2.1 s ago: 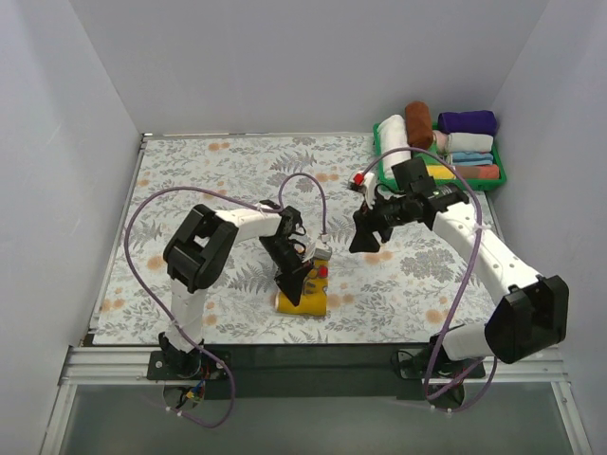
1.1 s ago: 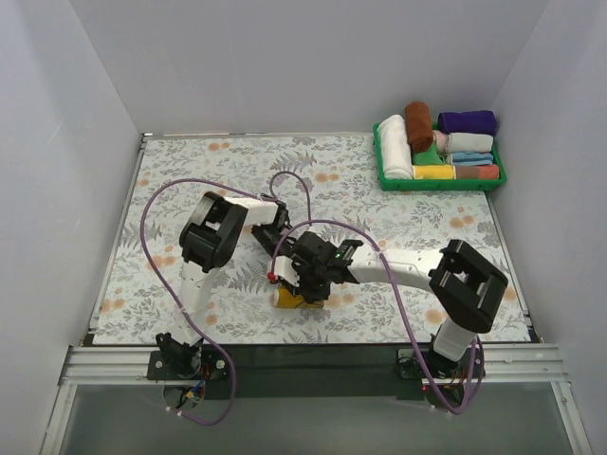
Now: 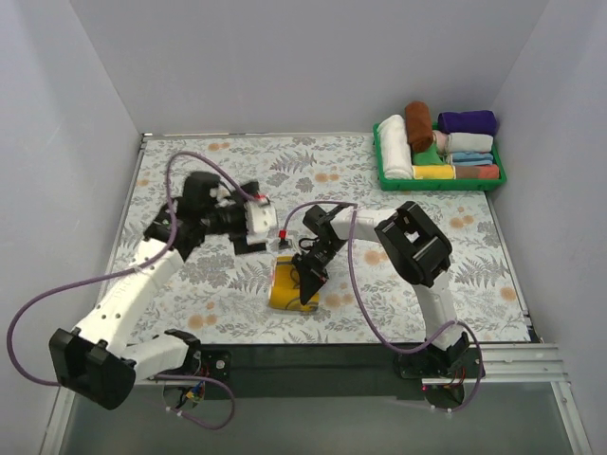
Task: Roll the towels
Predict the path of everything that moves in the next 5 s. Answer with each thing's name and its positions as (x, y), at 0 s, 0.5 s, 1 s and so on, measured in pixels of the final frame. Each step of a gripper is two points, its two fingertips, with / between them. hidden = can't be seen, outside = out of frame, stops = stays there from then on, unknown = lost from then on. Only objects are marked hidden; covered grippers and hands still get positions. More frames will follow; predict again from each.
robot's left gripper: (262, 200)/(267, 240) (295, 290)/(286, 313) (290, 289)/(283, 309) (296, 291)/(293, 301) (296, 297)/(293, 307) (298, 298)/(295, 308) (299, 292)/(297, 298) (299, 290)/(298, 292) (299, 290)/(298, 292) (296, 288)/(295, 291) (269, 246)/(269, 257)
robot's right gripper: (302, 303)/(302, 302) (303, 300)/(303, 300) (303, 299)/(304, 299) (303, 299)/(304, 300) (304, 289)/(309, 290) (326, 232)/(337, 221) (351, 249)/(362, 230) (327, 287)/(331, 261) (311, 307)/(309, 279) (304, 289)/(303, 285) (305, 293)/(305, 290)

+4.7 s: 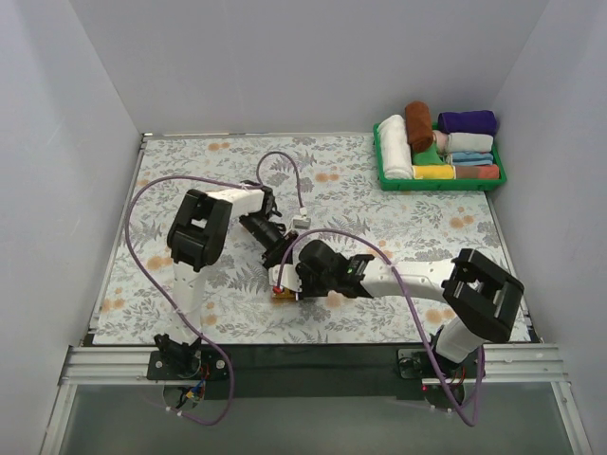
yellow patterned towel: (297, 287) (296, 292) (296, 291) (297, 293) (304, 293) (305, 290) (304, 293) (303, 295) (300, 294) (312, 274) (377, 187)
robot's left gripper: (291, 276)/(289, 283) (248, 237)/(251, 251) (281, 272)/(276, 298) (288, 287)/(287, 295) (296, 289)/(294, 297) (296, 288)/(295, 293) (295, 290)/(294, 293) (293, 290)/(292, 293) (289, 285)/(287, 290) (263, 247)/(264, 261) (252, 195)/(261, 219)
robot's right gripper: (304, 288)/(304, 284) (304, 295)/(304, 292) (303, 293)/(303, 291) (304, 293)/(304, 291) (337, 254)/(342, 242) (324, 285)/(325, 269) (310, 305)/(310, 280) (308, 298)/(309, 280) (304, 288)/(304, 284) (311, 286)/(311, 282) (365, 210)/(367, 207)

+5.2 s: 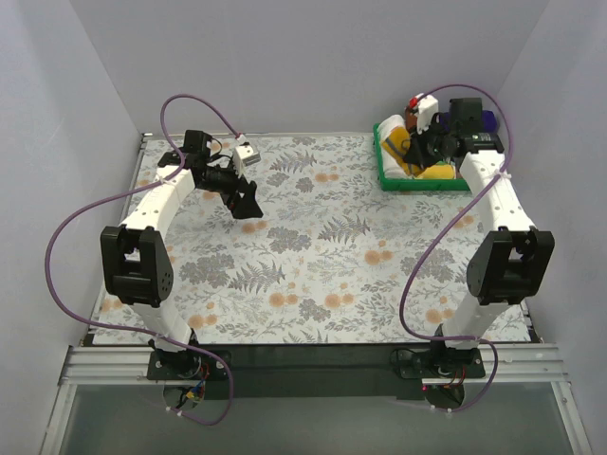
yellow patterned towel: (403, 152) (447, 135) (444, 131) (441, 126) stops
robot's left gripper: (253, 192)/(264, 215) (256, 201)/(266, 223) (258, 208)/(268, 228) (258, 210)/(268, 229) (258, 212)/(269, 231) (259, 214)/(269, 232) (259, 214)/(269, 231) (258, 213)/(269, 231) (257, 216)/(268, 233) (252, 208)/(266, 225) (233, 197)/(253, 218)
robot's right gripper: (407, 158)/(410, 156) (452, 141)/(456, 140) (450, 127)/(454, 126) (441, 125)/(445, 125) (439, 132)/(443, 132) (434, 133)/(451, 133) (437, 116)/(456, 116) (437, 118)/(444, 118) (426, 119)/(440, 118) (426, 106)/(456, 100) (409, 170)/(440, 152)

